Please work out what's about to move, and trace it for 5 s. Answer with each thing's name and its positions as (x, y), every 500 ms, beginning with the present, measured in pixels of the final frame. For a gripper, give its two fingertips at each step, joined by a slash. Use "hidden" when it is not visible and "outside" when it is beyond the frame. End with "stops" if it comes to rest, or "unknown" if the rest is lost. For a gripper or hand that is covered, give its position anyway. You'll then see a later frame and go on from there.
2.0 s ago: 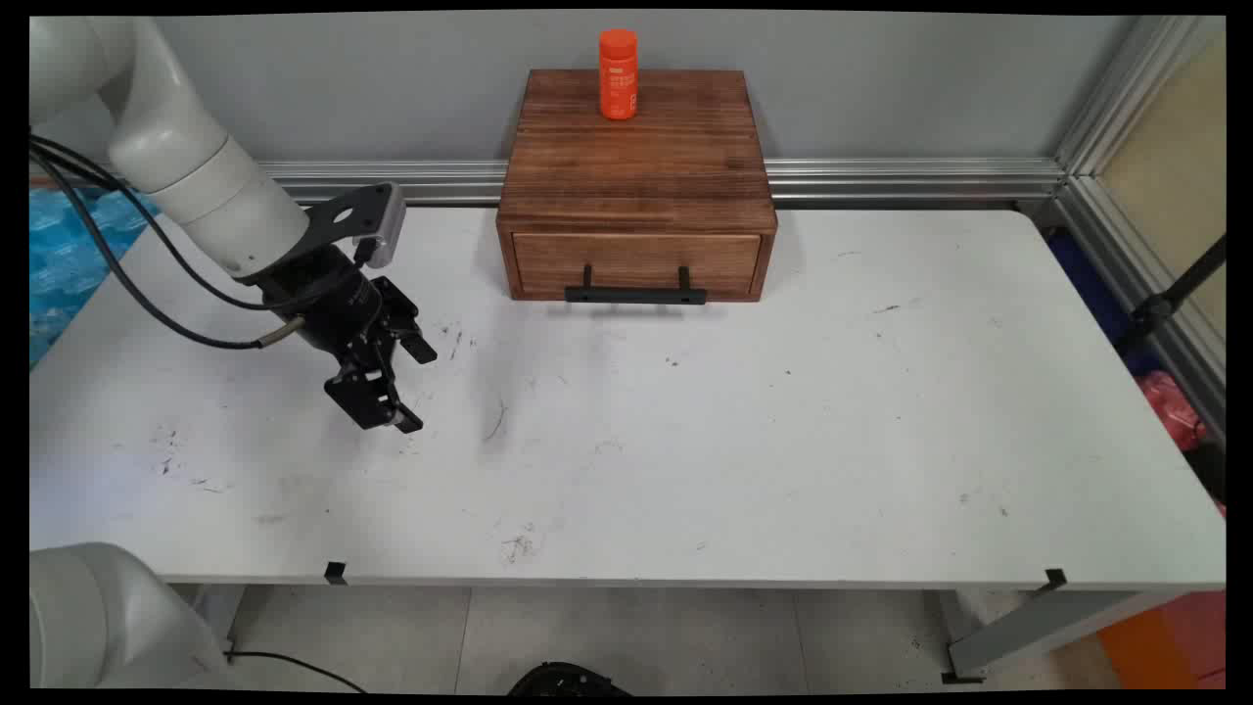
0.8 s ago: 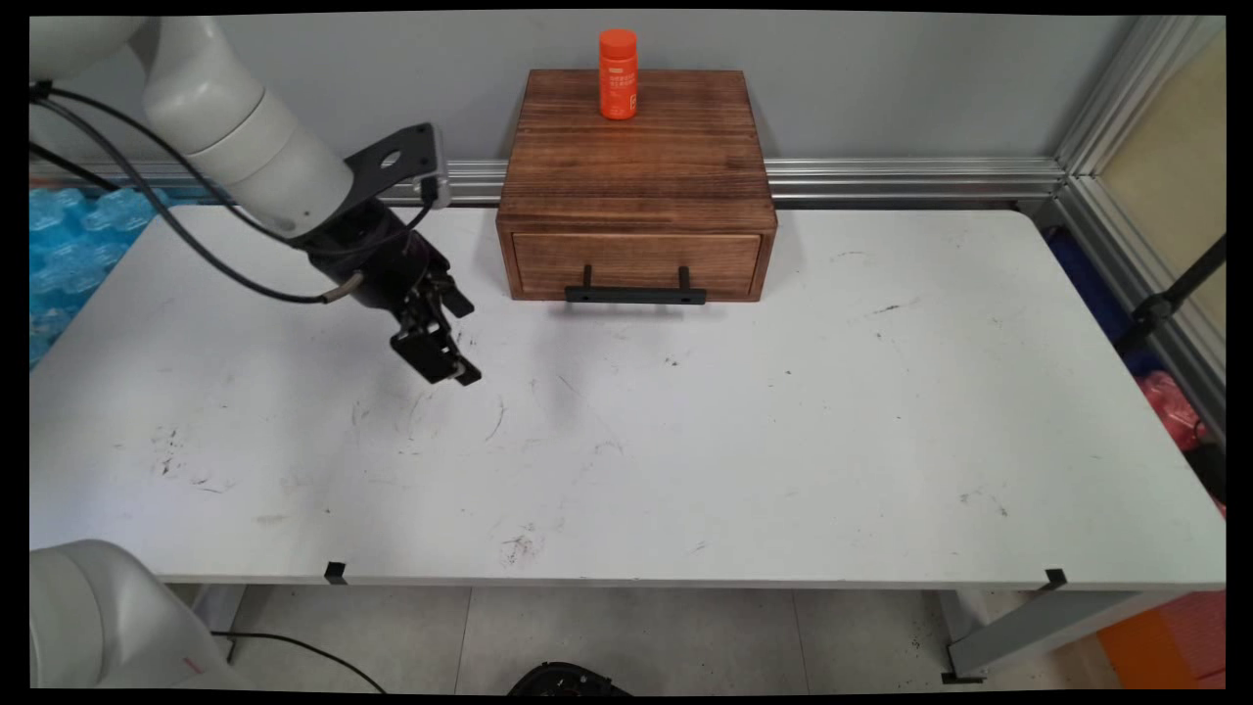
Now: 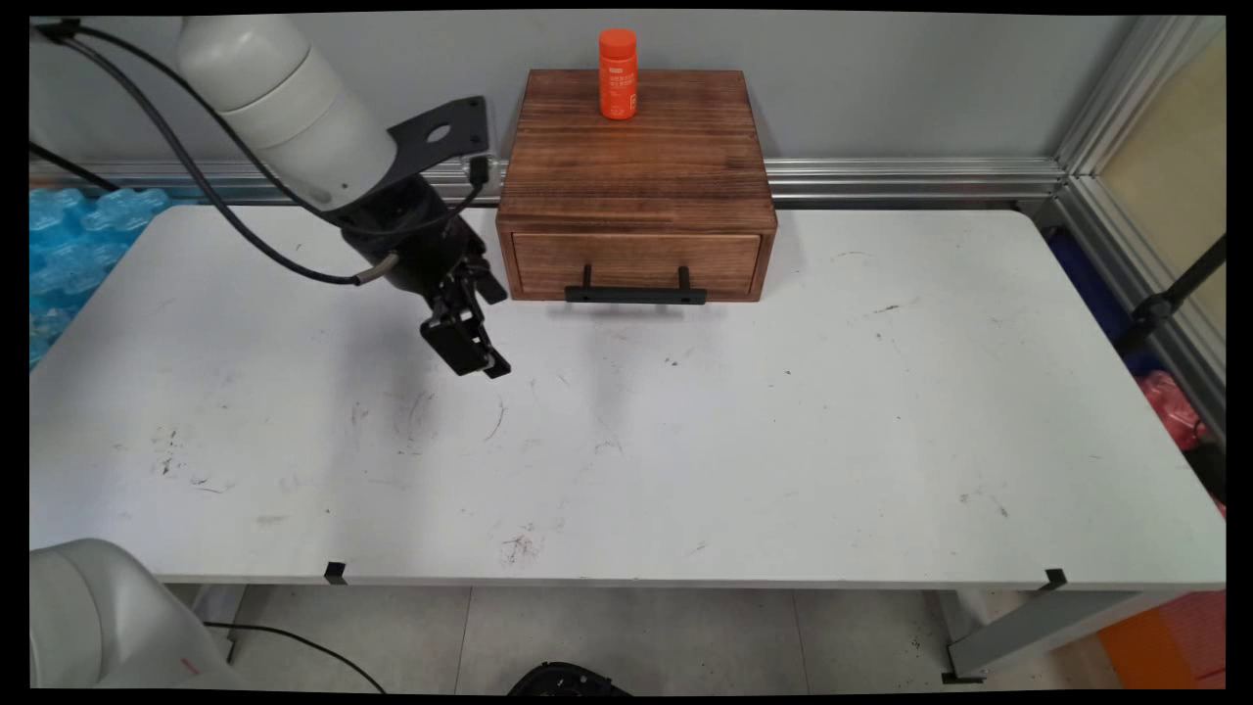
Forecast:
black two-finger gripper: (503, 372)/(501, 296) (551, 365)/(551, 287) (593, 352)/(587, 276) (607, 351)/(597, 276) (616, 349)/(604, 278) (627, 346)/(616, 276) (634, 343)/(624, 274) (642, 343)/(633, 277) (644, 349)/(636, 282) (641, 354)/(635, 287) (638, 359)/(633, 292)

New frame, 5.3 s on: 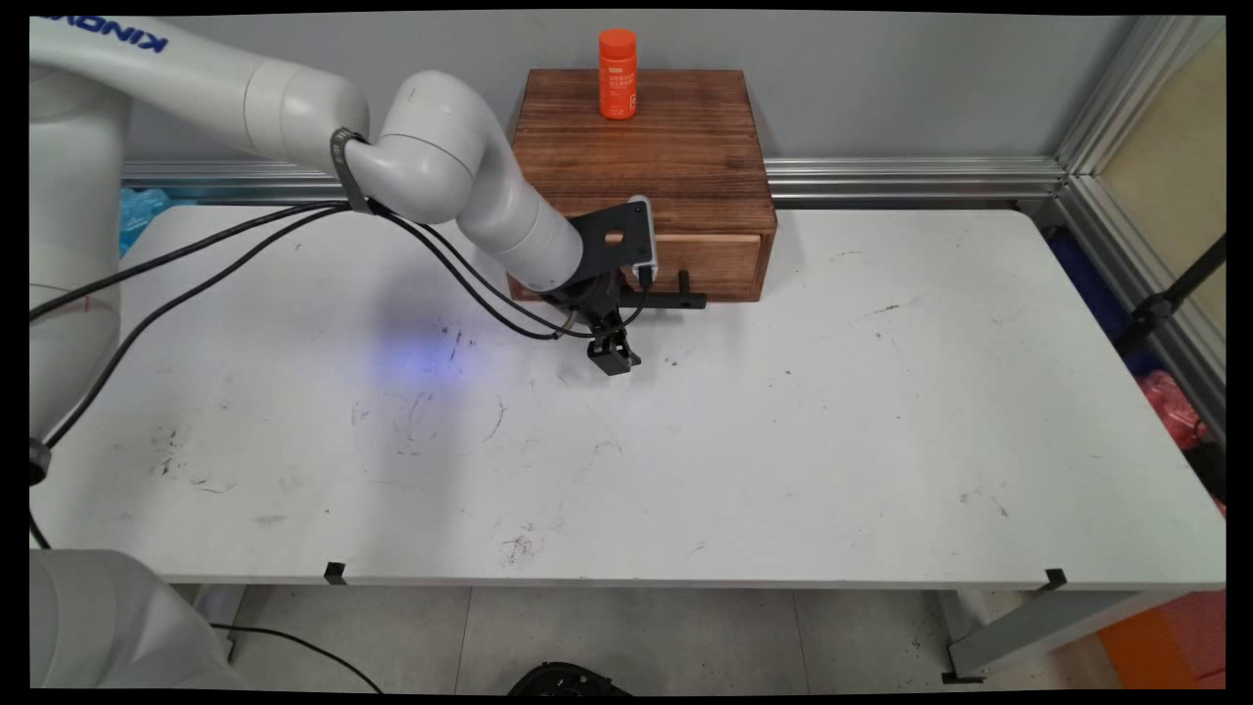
wooden drawer with black handle: (636, 260) (637, 268) (638, 276) (639, 285) (640, 297) (641, 310) (642, 323) (644, 338) (644, 348) (644, 360) (644, 371)
blue box: hidden hidden hidden (593, 238) (593, 256) (593, 275) (591, 295) (589, 314) (589, 329) (588, 344) (586, 355)
orange and green snack packet: hidden hidden hidden (688, 242) (692, 259) (694, 276) (696, 296) (699, 316) (699, 331) (701, 347) (699, 359)
black two-finger gripper: (636, 362)/(632, 296) (634, 378)/(630, 311) (631, 394)/(628, 326) (628, 413)/(626, 344) (626, 443)/(624, 369) (627, 472)/(624, 394) (629, 503)/(624, 422) (629, 534)/(624, 451) (627, 559)/(623, 474) (623, 586)/(620, 497) (620, 609)/(616, 516)

